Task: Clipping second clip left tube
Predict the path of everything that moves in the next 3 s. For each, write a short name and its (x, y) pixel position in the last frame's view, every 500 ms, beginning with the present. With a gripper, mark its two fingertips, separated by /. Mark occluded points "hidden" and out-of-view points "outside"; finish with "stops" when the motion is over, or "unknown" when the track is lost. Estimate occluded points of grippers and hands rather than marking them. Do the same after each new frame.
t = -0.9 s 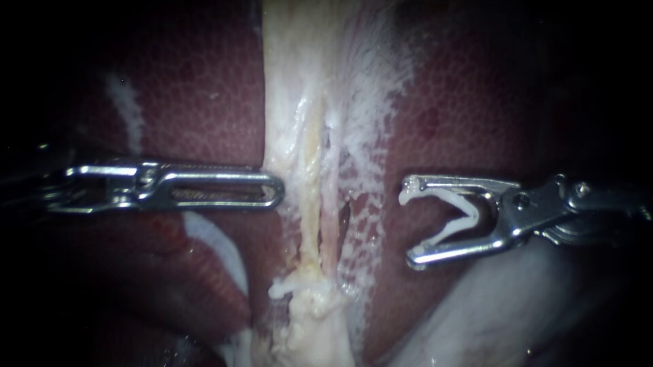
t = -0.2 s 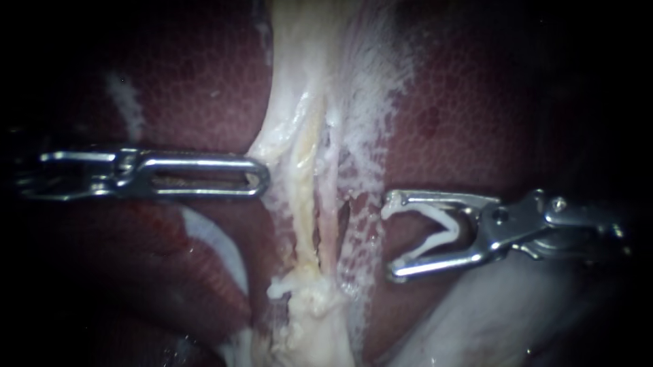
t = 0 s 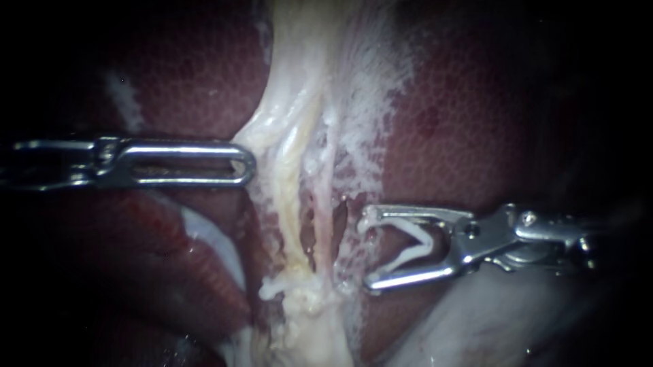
white surgical clip: (400, 245) (359, 262) (335, 273) (307, 280) (285, 283) (284, 281) (280, 273)
left gripper: (254, 162)/(252, 170) (250, 167)/(248, 175) (250, 171)/(248, 179) (251, 173)/(249, 180) stops
right gripper: (364, 212)/(367, 285) (325, 232)/(328, 298) (303, 245)/(302, 309) (277, 252)/(275, 317) (255, 257)/(255, 319) (253, 258)/(253, 316) (251, 264)/(239, 279)

